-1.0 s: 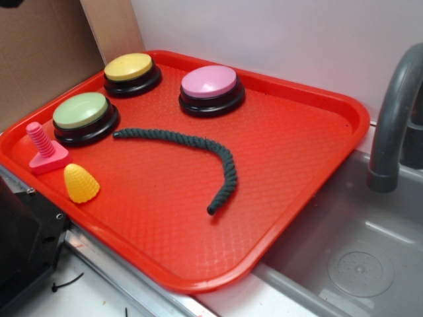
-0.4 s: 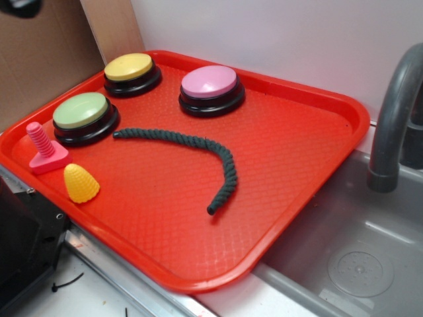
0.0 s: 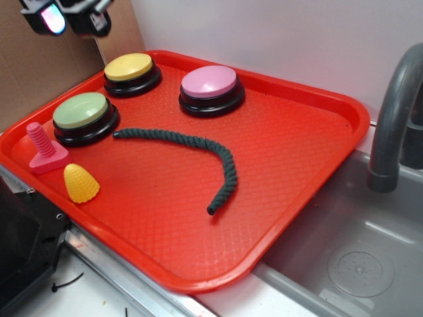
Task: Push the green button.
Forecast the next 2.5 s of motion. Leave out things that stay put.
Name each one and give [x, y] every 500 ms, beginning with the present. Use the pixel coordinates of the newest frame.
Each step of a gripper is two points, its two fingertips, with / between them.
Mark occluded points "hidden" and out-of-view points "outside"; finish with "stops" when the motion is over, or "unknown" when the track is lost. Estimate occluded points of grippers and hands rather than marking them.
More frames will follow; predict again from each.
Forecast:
robot's right gripper: [74, 37]/[109, 39] [61, 84]/[91, 94] [67, 96]/[99, 106] [77, 95]/[108, 105] [72, 73]/[105, 79] [65, 53]/[99, 59]

